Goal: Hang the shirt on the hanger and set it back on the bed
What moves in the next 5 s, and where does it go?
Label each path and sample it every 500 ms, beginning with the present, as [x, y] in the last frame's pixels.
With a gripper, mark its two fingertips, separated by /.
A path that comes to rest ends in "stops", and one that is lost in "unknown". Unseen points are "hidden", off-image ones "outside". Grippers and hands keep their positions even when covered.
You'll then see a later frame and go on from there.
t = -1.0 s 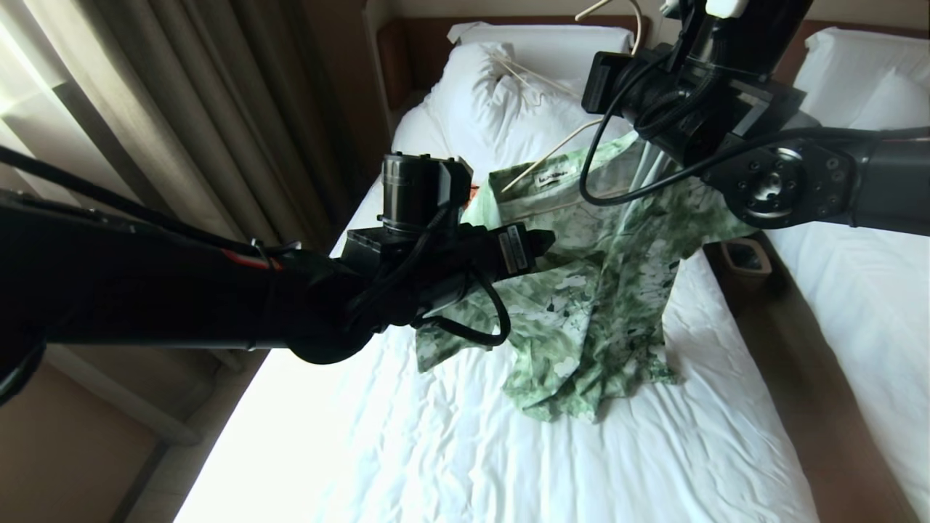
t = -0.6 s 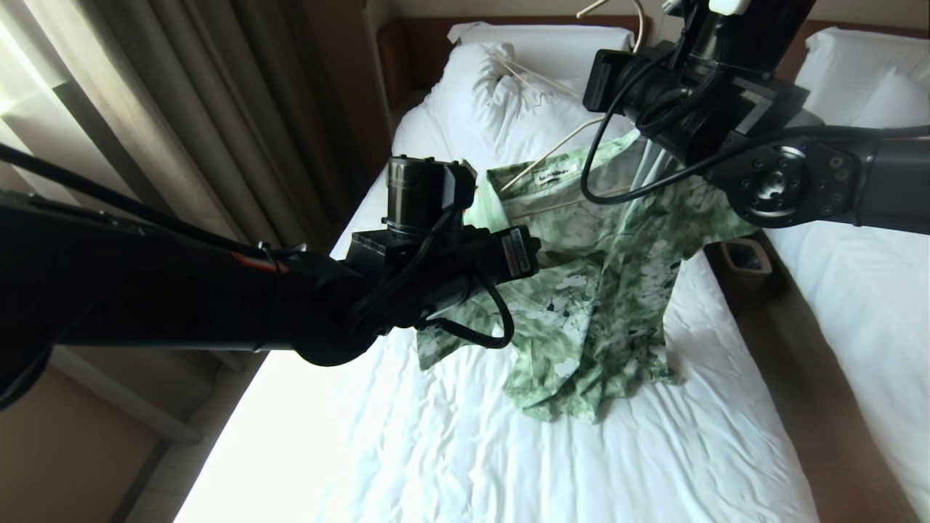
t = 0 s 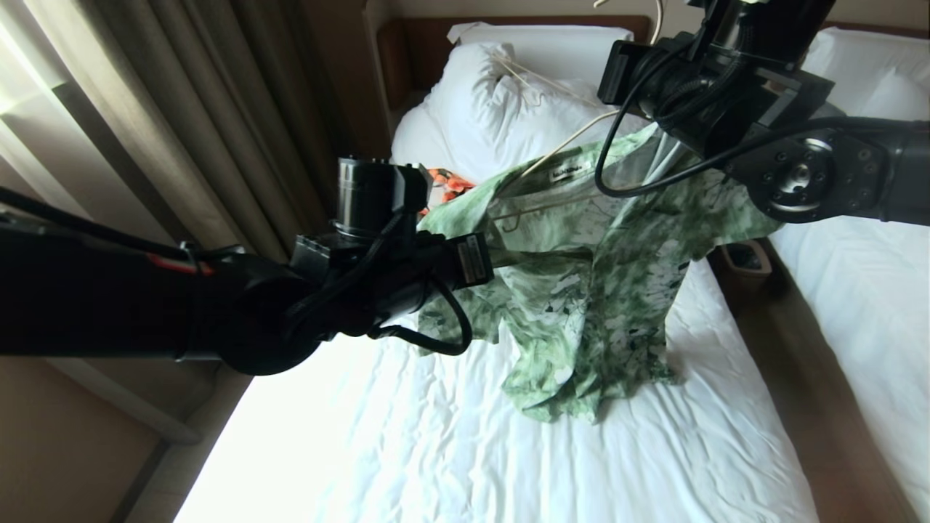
green patterned shirt: [589, 266] [586, 263] [586, 288] [579, 316] [562, 352] [564, 379] stops
cream wire hanger: [638, 134] [631, 136] [607, 160] [569, 193] [525, 256] [529, 274] [578, 342] [578, 391] [576, 420] stops
robot's left gripper: [474, 254]/[475, 254] [406, 262]/[407, 262] [386, 290]/[418, 283] [312, 335]/[315, 335] [198, 372]/[199, 372] [153, 394]/[154, 394] [108, 430]/[109, 430] [98, 447]/[99, 447] [99, 455]/[100, 455] [57, 484]/[58, 483] outside
robot's right gripper: [608, 45]/[614, 46] [609, 47]/[615, 48] [588, 68]/[593, 69] [554, 113]/[559, 114] [544, 193]/[547, 195] [552, 201]/[554, 204] [574, 288]/[578, 289] [573, 328]/[577, 328] [563, 340]/[588, 343] [576, 337]/[603, 340] [667, 303]/[668, 303]

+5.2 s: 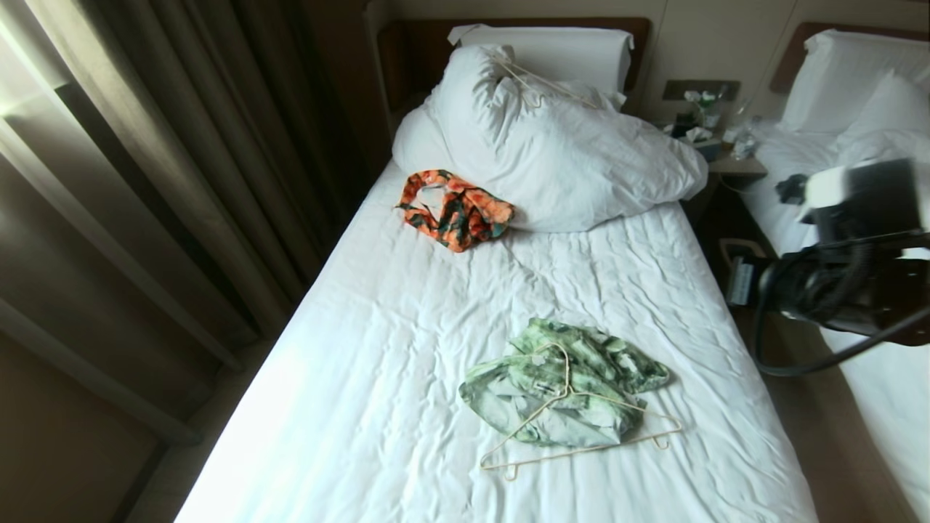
robot's right gripper: [733, 276]/[734, 276] outside outside outside outside outside outside stops

